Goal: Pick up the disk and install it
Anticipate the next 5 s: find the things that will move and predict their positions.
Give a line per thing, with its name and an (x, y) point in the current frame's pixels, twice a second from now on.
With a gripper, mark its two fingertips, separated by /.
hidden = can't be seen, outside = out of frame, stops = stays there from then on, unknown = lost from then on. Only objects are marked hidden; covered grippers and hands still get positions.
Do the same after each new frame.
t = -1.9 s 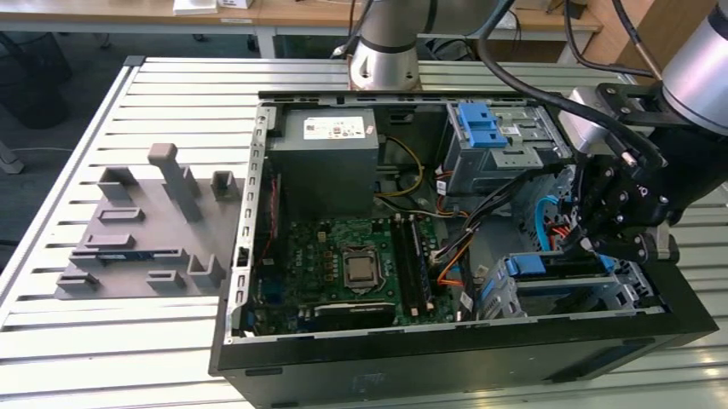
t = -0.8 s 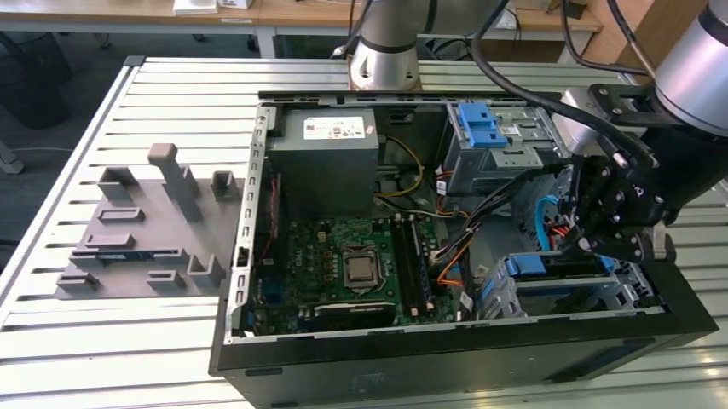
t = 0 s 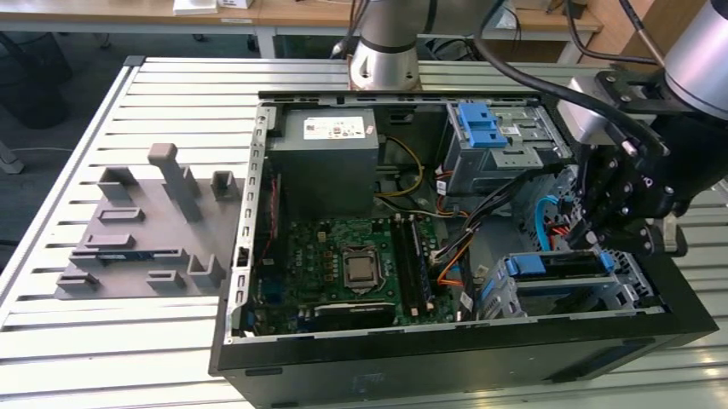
gripper: (580, 242)/(580, 243) (584, 238)/(584, 238) (585, 235)/(585, 236) (583, 235)/(583, 236) (581, 235)/(581, 235) (582, 232)/(582, 233) (583, 230)/(583, 230) (583, 227)/(583, 228) (581, 224)/(581, 224) (578, 219)/(578, 219) (575, 213)/(575, 214)

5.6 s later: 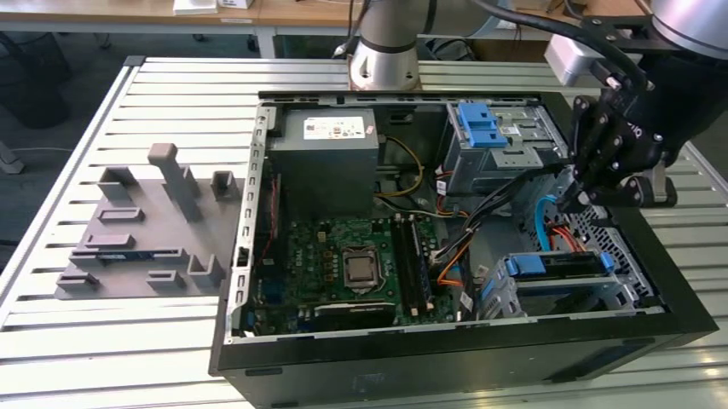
gripper: (572, 206)/(572, 207) (571, 201)/(571, 202) (572, 197)/(572, 197) (572, 195)/(572, 195) (572, 195)/(572, 196) (568, 190)/(574, 200) (566, 189)/(572, 200) (563, 188)/(571, 204) (561, 194)/(569, 210) (559, 200)/(567, 216) (561, 208)/(564, 215)

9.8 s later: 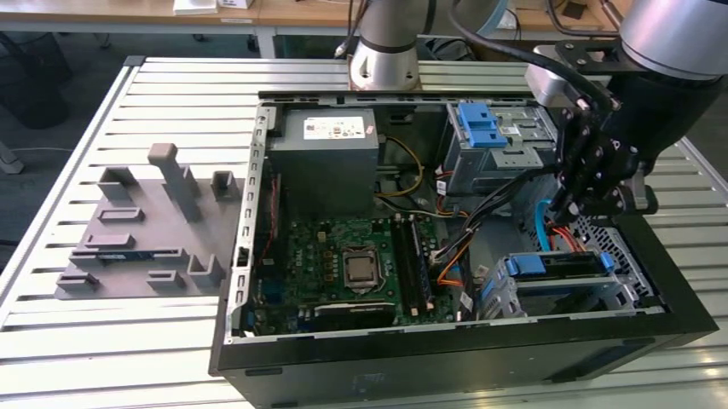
gripper: (562, 210)/(565, 218) (563, 212)/(566, 220) (563, 212)/(569, 226) (564, 216)/(571, 229) (566, 222)/(568, 227) (565, 223)/(567, 227) (567, 223)/(569, 227) (567, 223)/(569, 228) (568, 228)/(570, 233) stops

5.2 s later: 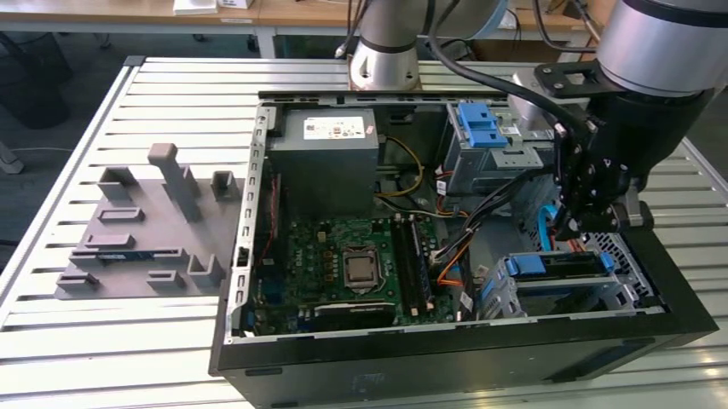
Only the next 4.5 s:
gripper: (566, 228)/(568, 233) (566, 233)/(569, 238) (567, 238)/(570, 243) (568, 239)/(570, 244) (568, 241)/(571, 246) stops

